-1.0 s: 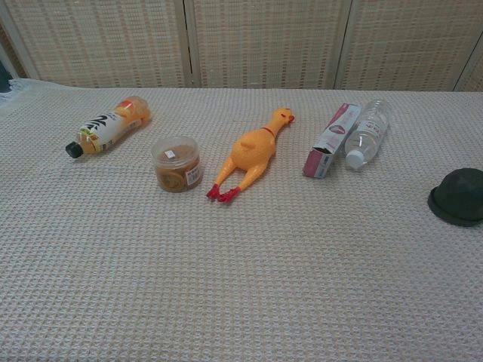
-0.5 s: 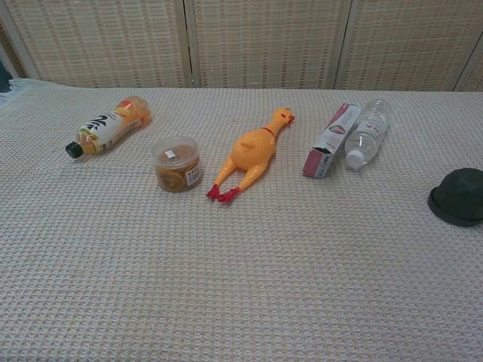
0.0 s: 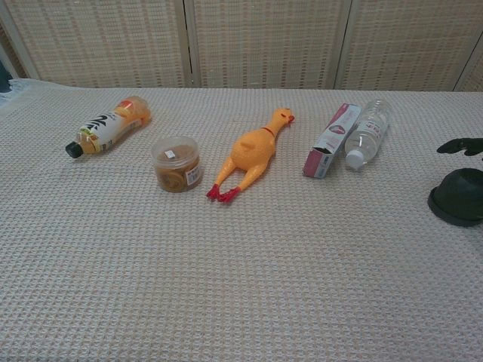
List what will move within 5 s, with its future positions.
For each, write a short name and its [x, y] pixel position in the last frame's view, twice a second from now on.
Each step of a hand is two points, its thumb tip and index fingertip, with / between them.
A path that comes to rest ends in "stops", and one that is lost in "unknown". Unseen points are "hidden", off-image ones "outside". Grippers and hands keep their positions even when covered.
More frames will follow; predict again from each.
black dome-shaped dice cup: [461, 194] [461, 194] [462, 198] [462, 190] [463, 176] [461, 118] hidden hidden [457, 123] [466, 170] [467, 191]
black round dice cup base: [457, 205] [457, 205] [459, 204] [459, 196] [458, 179] [448, 123] [474, 152] [462, 144] [445, 128] [462, 175] [464, 197]
right robot hand: [481, 189]/[438, 151] [481, 204]/[428, 163] [478, 216]/[424, 169] [481, 211]/[433, 175] [481, 196]/[439, 163] [479, 147]/[430, 98] outside outside [477, 151]/[424, 106] [481, 194]/[440, 157] [481, 213]/[442, 181]

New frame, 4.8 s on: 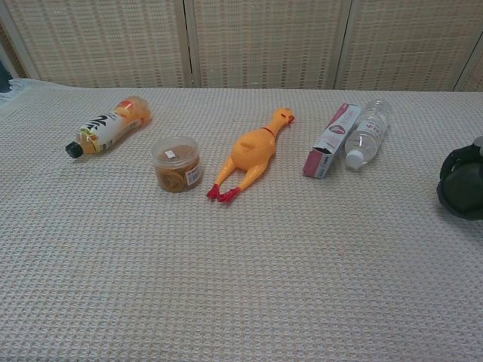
black dome-shaped dice cup: [466, 189] [467, 195] [470, 192] [475, 198] [475, 195] [475, 195] [475, 195] [476, 196] [477, 198] [477, 197] [476, 193]
black round dice cup base: [463, 195] [465, 201] [469, 198] [473, 204] [472, 207] stops
right robot hand: [481, 211]/[441, 177] [481, 215]/[443, 186] [481, 211]/[447, 182] [481, 216]/[457, 189] [481, 210]/[456, 179] [481, 189]/[457, 148] outside outside outside [481, 204]/[478, 170] outside

